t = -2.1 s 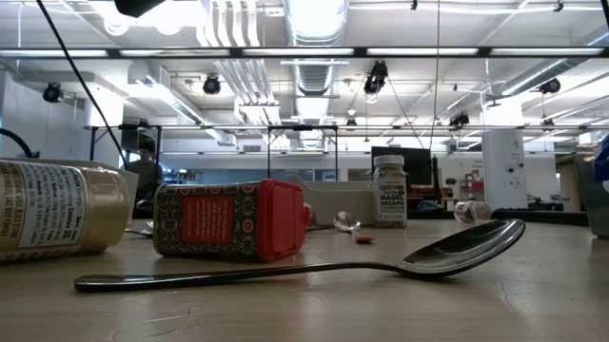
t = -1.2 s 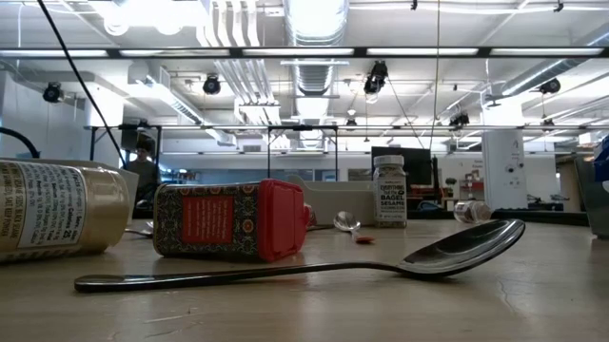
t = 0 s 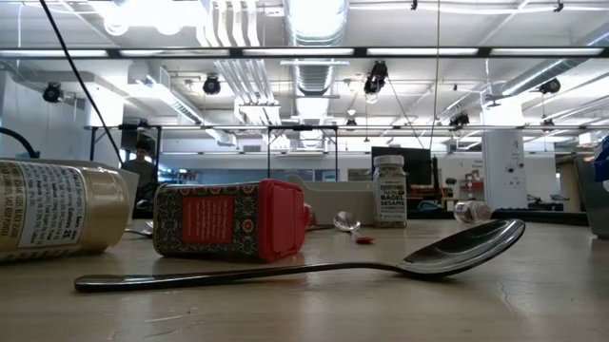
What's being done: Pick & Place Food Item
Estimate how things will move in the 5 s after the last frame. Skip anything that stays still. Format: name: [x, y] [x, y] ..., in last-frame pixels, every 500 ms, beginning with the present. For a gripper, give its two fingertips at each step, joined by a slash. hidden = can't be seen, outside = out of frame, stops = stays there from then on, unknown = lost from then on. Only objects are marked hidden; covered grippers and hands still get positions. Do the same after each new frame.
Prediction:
small glass spice jar: hidden hidden hidden hidden hidden hidden [151, 35] [82, 93] [40, 129] [40, 164] [55, 178]
robot's left gripper: outside outside outside outside outside outside [143, 54]/[150, 33] [81, 91]/[94, 83] [35, 123]/[42, 122] [44, 159]/[53, 157] [83, 167]/[91, 162]

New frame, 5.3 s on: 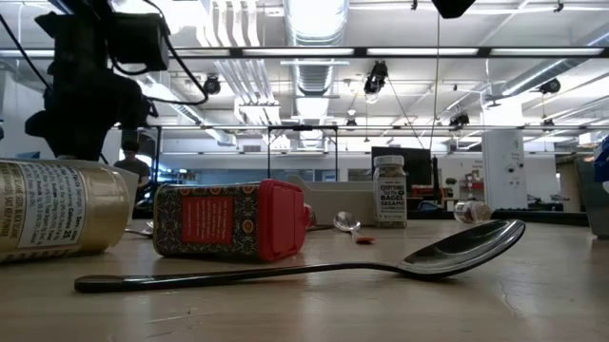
robot's left gripper: [73, 179]/[85, 174] [71, 201]/[82, 196] [67, 204]/[85, 196] [66, 198]/[86, 189] [92, 149]/[112, 137] [56, 130]/[67, 105] [42, 135]/[45, 109] outside outside outside outside

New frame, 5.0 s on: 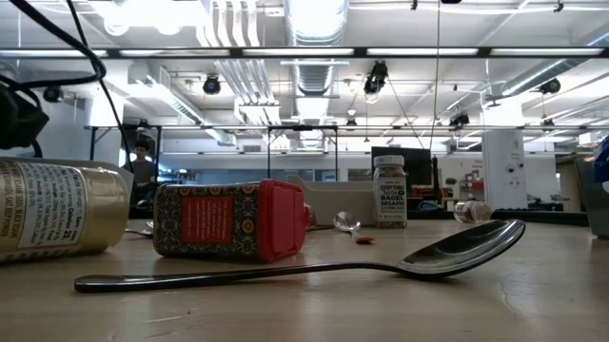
wooden-handled utensil: hidden hidden hidden [63, 63] [213, 67] [292, 84] [326, 117] [337, 156] [315, 176] [339, 156] [338, 170]
robot's left gripper: outside outside outside outside [241, 63]/[242, 62] [292, 88]/[293, 87] [330, 117]/[331, 116] [330, 162]/[331, 162] [311, 180]/[312, 179] [338, 158]/[339, 157] [343, 174]/[344, 173]
robot's right gripper: outside outside outside outside outside outside/[375, 27] outside/[371, 17] outside/[370, 13] outside/[369, 15] outside/[372, 20] outside/[372, 20]

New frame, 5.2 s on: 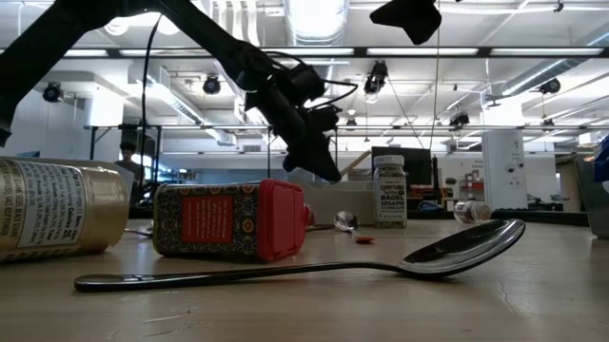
light gray plastic bin: [335, 202] [325, 202] [316, 202] [306, 201] [303, 201] [300, 200] [305, 200] [311, 200] [316, 199] [312, 200] [309, 200]
robot's left gripper: [336, 180]/[337, 179] [320, 197]/[320, 197] [310, 202]/[310, 202] [304, 204]/[305, 204] [305, 190]/[305, 190] [289, 191]/[288, 191] [294, 191]/[292, 191] [302, 186]/[301, 187] [303, 180]/[301, 181] [302, 183]/[300, 184] [317, 165]/[316, 165]

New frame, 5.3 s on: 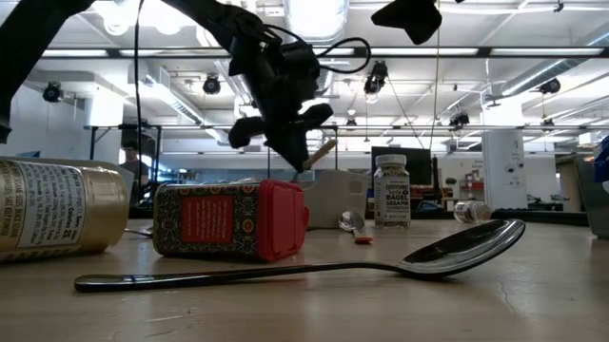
robot's left gripper: [305, 168]/[303, 169] [303, 171]/[301, 172] [304, 187]/[302, 189] [306, 186]/[304, 187] [305, 195]/[303, 196] [301, 196]/[300, 197] [299, 198]/[294, 200] [300, 197]/[295, 200] [299, 197]/[296, 199] [300, 196]/[293, 200] [300, 185]/[295, 189]

